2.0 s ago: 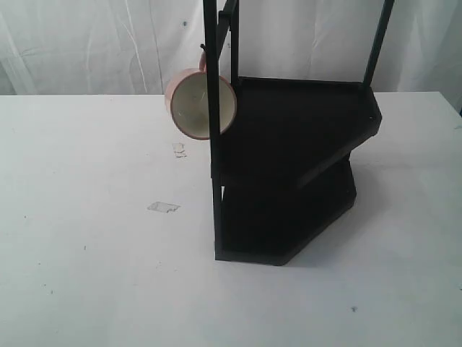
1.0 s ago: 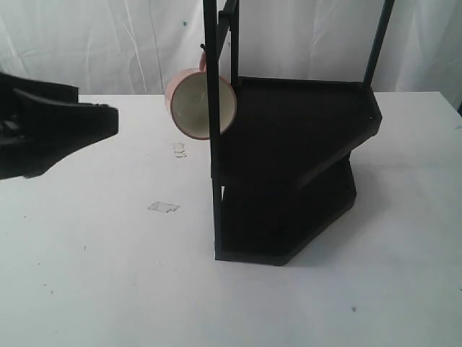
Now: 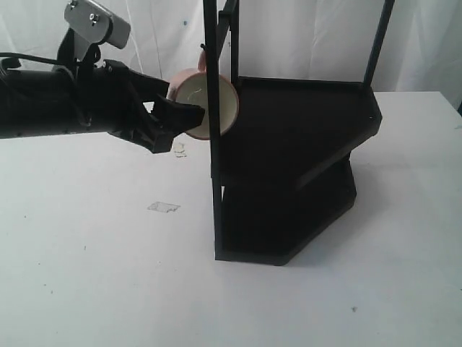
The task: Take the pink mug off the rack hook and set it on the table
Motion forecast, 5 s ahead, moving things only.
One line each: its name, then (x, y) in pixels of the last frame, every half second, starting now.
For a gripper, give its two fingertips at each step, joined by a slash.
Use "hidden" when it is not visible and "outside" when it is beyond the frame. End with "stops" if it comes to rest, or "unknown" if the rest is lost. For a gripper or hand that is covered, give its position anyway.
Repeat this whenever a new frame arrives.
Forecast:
pink mug: (203, 102) (201, 101) (193, 98) (196, 94) (205, 87) (180, 74) (87, 96) (93, 92) (93, 112) (104, 193) (104, 256)
robot's left gripper: (170, 92)/(208, 117) (158, 79)/(195, 98) (162, 67)/(199, 84) (171, 68)/(203, 82) (190, 73)/(200, 78) (160, 57)/(172, 62) (59, 73)/(73, 80) (66, 57)/(81, 64) (50, 80)/(65, 87) (104, 147)/(115, 157) (39, 240)/(49, 250)

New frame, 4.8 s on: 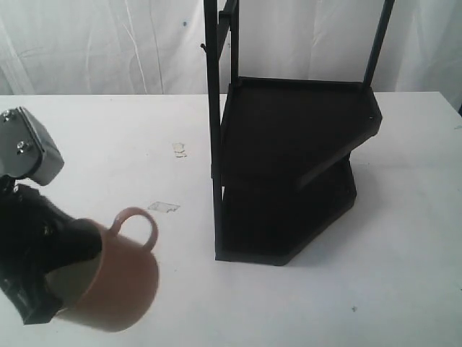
pink mug: (104, 274) (105, 230) (126, 205) (158, 189) (182, 195) (185, 203) (186, 206) stops
robot's left gripper: (90, 238)/(98, 251) (62, 215)/(72, 223) (126, 181)/(136, 186) (145, 177)/(155, 181) (172, 182)/(181, 187) (170, 191)/(179, 196) (166, 188)/(183, 198) (163, 176)/(184, 187) (156, 151)/(178, 163) (130, 141)/(133, 143) (91, 179)/(94, 181)

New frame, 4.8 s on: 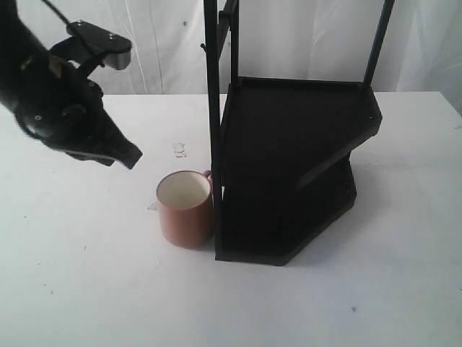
robot's left gripper: (109, 156)/(112, 157) (45, 223)/(48, 225) outside/(2, 261) (20, 160)/(23, 162) outside outside outside stops

